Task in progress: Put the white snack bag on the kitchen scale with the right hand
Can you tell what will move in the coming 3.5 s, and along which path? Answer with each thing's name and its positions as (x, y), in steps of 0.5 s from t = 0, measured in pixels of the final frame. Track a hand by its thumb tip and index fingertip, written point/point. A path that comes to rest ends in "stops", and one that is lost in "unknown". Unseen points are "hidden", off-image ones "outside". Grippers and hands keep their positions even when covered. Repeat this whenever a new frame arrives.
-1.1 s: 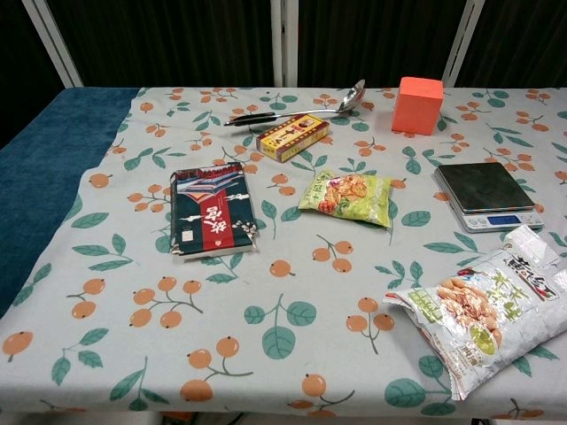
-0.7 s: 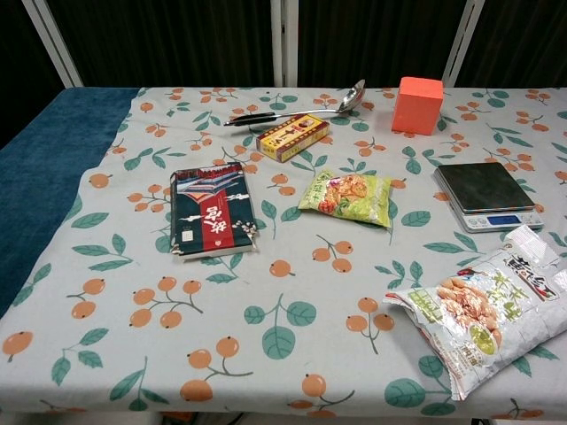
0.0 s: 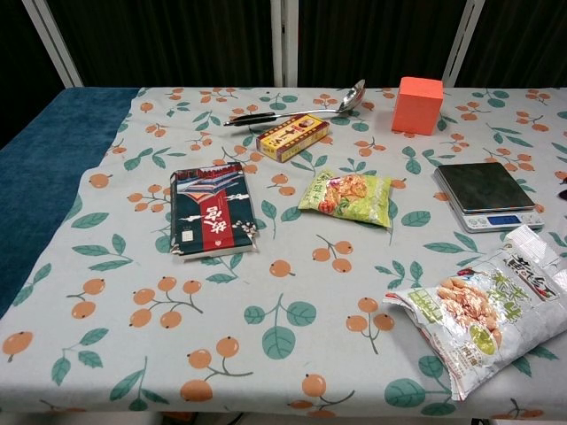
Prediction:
white snack bag: (490, 308) (490, 308) (490, 308) (506, 294) (519, 223) (508, 157) (492, 158) (478, 164)
right robot hand: (565, 266)/(560, 195) (558, 332)/(450, 252) (530, 352)/(423, 265) (516, 318)/(455, 266) (517, 241)/(476, 193) (502, 169)/(471, 126) (491, 171)/(452, 122) (496, 182)/(439, 115)

